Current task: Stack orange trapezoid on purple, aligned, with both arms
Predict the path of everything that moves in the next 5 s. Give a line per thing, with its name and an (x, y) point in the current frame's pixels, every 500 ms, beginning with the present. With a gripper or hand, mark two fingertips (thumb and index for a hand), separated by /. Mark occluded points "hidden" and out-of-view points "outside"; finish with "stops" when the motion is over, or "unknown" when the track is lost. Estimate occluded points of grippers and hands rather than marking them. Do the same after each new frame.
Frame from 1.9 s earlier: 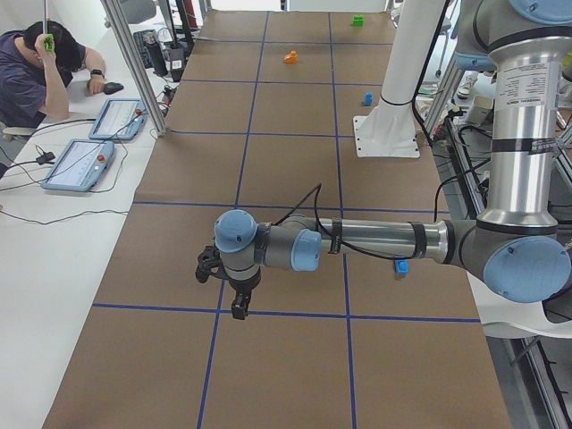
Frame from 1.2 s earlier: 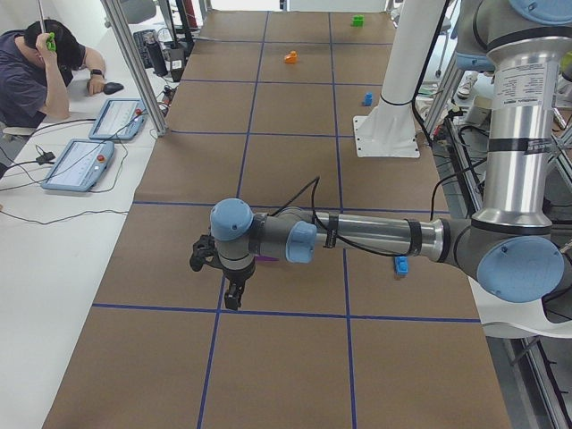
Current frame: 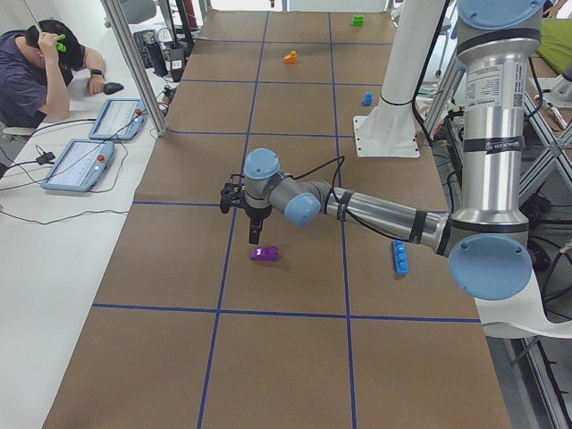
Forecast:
purple trapezoid block: (265, 254) (265, 254) (264, 254) (264, 253) (263, 252) (257, 221) (250, 178) (253, 157) (257, 135) stops
green-handled reacher stick: (42, 27) (43, 27) (44, 27) (45, 27) (45, 27) (63, 29) (83, 31) (81, 26) (79, 22) (78, 21) (72, 23)
hand of seated person on the left: (56, 39)/(58, 35) (57, 39)/(59, 35) (57, 40)/(60, 35) (58, 40)/(61, 36) (58, 41)/(61, 36) (72, 43)/(77, 42) (80, 45)/(86, 48) (53, 45)/(54, 42) (25, 45)/(23, 37) (16, 43)/(16, 32) (25, 41)/(30, 31)
hand of seated person on the right: (88, 88)/(90, 95) (88, 88)/(90, 95) (88, 88)/(90, 95) (88, 88)/(90, 95) (88, 88)/(90, 95) (83, 60)/(81, 63) (77, 27)/(70, 24) (75, 24)/(69, 20) (74, 21)/(68, 15) (73, 22)/(67, 16) (70, 25)/(64, 19)
robot's left gripper: (254, 241)/(258, 217) (263, 256)/(266, 233) (268, 260)/(272, 238) (270, 263)/(274, 242) (271, 260)/(273, 250) (267, 234)/(268, 226) (258, 171)/(260, 165) (262, 137)/(265, 132) (261, 126)/(264, 122) (263, 133)/(266, 128) (259, 135)/(267, 125)

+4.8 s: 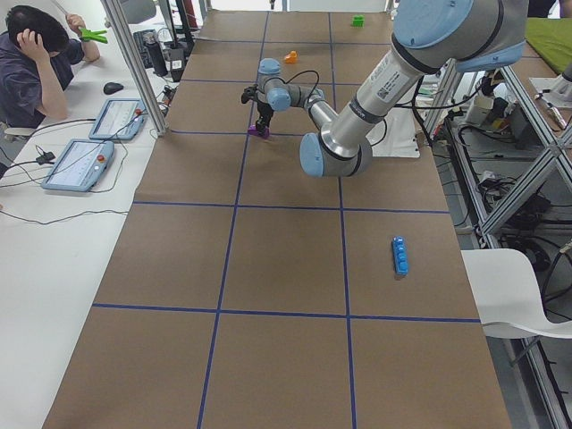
orange trapezoid block: (290, 58) (290, 58) (290, 58) (290, 58) (290, 58) (290, 58) (290, 58) (290, 58) (287, 60) (276, 66) (265, 73)
green-handled reacher stick: (79, 22) (64, 24) (58, 28) (58, 30) stops
hand of seated person on the left: (21, 42)/(24, 30) (30, 40)/(37, 31) (35, 40)/(45, 32) (38, 41)/(49, 33) (40, 42)/(51, 34) stops
hand of seated person on the right: (72, 24)/(67, 18) (66, 27)/(59, 21) (63, 29)/(56, 24) (65, 30)/(58, 25) (69, 31)/(62, 26) (73, 31)/(65, 26) (73, 31)/(66, 26) (75, 32)/(68, 28) (75, 33)/(68, 28) (73, 32)/(65, 27) (71, 32)/(62, 26)
second person's hand: outside (556, 4)/(564, 8) (554, 20)/(554, 25) (550, 32)/(543, 37) (545, 34)/(536, 38) (540, 35)/(530, 39) stops
robot's left gripper: (262, 135)/(266, 129) (254, 131)/(262, 118) (249, 125)/(256, 112) (250, 124)/(258, 111) (252, 128)/(259, 114) (251, 129)/(259, 115) (251, 129)/(258, 116) (250, 130)/(257, 116) (250, 131)/(257, 117) (246, 138)/(254, 124) (235, 170)/(246, 155)
robot's right gripper: (272, 10)/(271, 4) (272, 14)/(272, 9) (279, 39)/(279, 32) (286, 57)/(286, 49) (289, 59)/(289, 51) (290, 62)/(290, 53) (291, 62)/(291, 56) (292, 62)/(292, 58) (293, 62)/(293, 59) (285, 63)/(285, 60) (266, 70)/(267, 67)

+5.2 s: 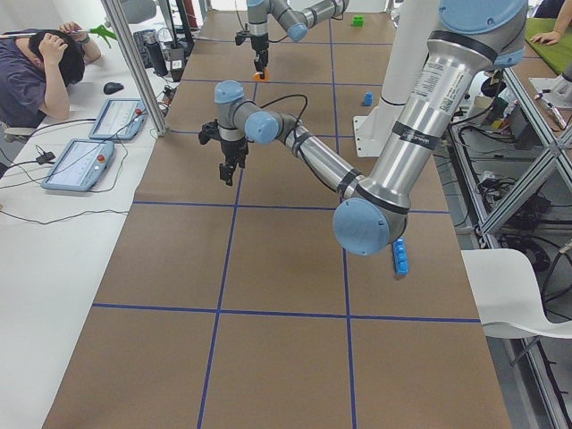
orange trapezoid block: (261, 75) (260, 90) (259, 105) (259, 116) (260, 120) (261, 122) stops
robot's left gripper: (230, 183)/(242, 167) (225, 208)/(238, 191) (225, 213)/(238, 196) stops
robot's right gripper: (262, 78)/(264, 75) (259, 105)/(263, 102) (259, 115)/(263, 111) (256, 121)/(261, 117) (257, 125)/(262, 121) (259, 125)/(264, 122) stops

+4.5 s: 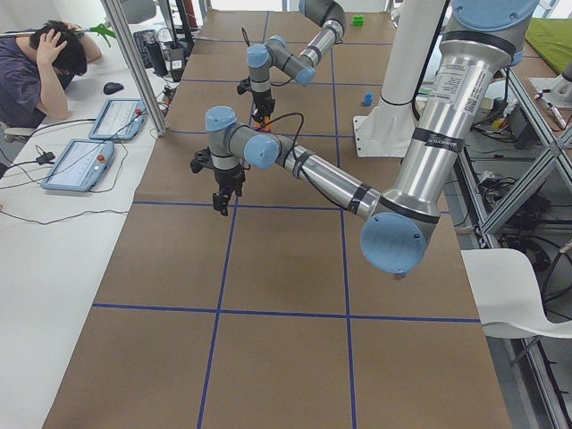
hand of seated person on the left: (40, 41)/(51, 30) (44, 42)/(57, 33) (47, 43)/(64, 35) (45, 41)/(58, 33) (37, 38)/(45, 28) (36, 39)/(45, 29) (35, 40)/(44, 30) (31, 40)/(41, 32) (28, 41)/(39, 33) stops
robot's left gripper: (225, 214)/(239, 197) (225, 216)/(239, 198) (226, 217)/(239, 199) (226, 218)/(239, 200) (226, 218)/(239, 200) (226, 218)/(239, 200) (225, 218)/(239, 200) (222, 218)/(237, 200) (214, 249)/(230, 228) (218, 306)/(231, 276) (220, 315)/(232, 283)
robot's right gripper: (263, 127)/(267, 123) (263, 128)/(267, 123) (263, 128)/(267, 123) (263, 128)/(266, 123) (263, 129)/(267, 124) (262, 130)/(266, 125) (256, 128)/(266, 118) (250, 105)/(259, 96) (250, 67)/(255, 57) (265, 30)/(264, 21) (276, 21)/(274, 13)

